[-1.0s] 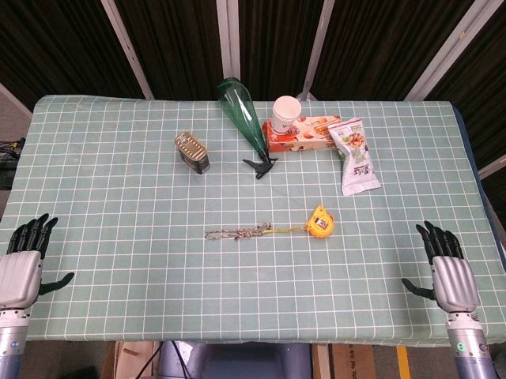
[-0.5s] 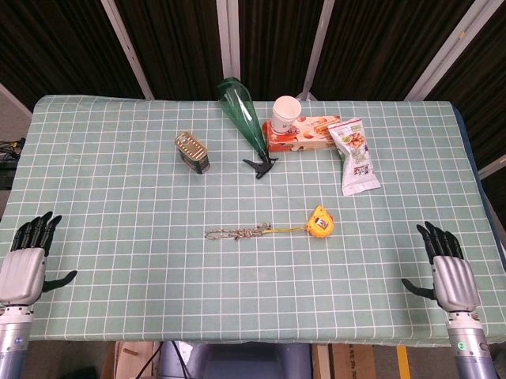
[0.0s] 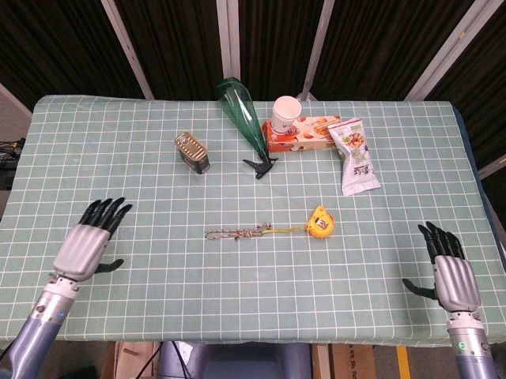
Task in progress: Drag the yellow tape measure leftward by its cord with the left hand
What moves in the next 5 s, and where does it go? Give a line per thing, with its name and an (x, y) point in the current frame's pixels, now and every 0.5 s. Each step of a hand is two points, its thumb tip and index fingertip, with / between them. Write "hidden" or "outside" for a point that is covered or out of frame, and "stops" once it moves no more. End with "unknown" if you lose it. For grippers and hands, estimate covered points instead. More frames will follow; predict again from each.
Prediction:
yellow tape measure: (319, 224) (319, 224) (319, 224) (319, 224) (319, 224) (319, 224) (319, 224) (319, 224) (307, 225) (262, 225) (205, 226)
left hand: (123, 261)/(131, 206) (191, 242)/(207, 217) (211, 242)/(220, 231) (210, 241)/(214, 232) (207, 239)/(210, 233) (209, 238)/(212, 234) (210, 238)/(213, 234) (211, 236)/(213, 234) (194, 229)/(196, 226) (145, 220)/(146, 217) (83, 214)/(83, 209)
right hand: (403, 280)/(419, 225) (406, 280)/(423, 226) (410, 280)/(429, 226) stops

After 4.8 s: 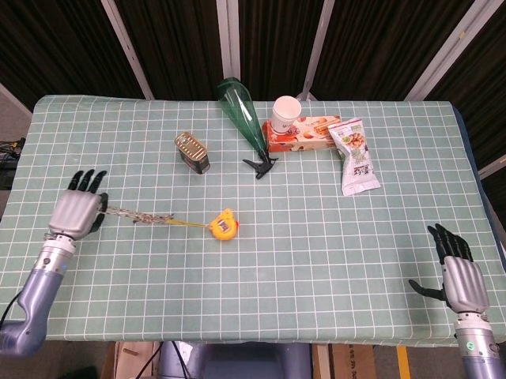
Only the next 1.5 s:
yellow tape measure: (223, 226) (177, 225) (140, 225) (140, 225)
left hand: (103, 215)/(103, 211) (54, 212)/(54, 206) (25, 215)/(21, 198) (62, 235)/(49, 181)

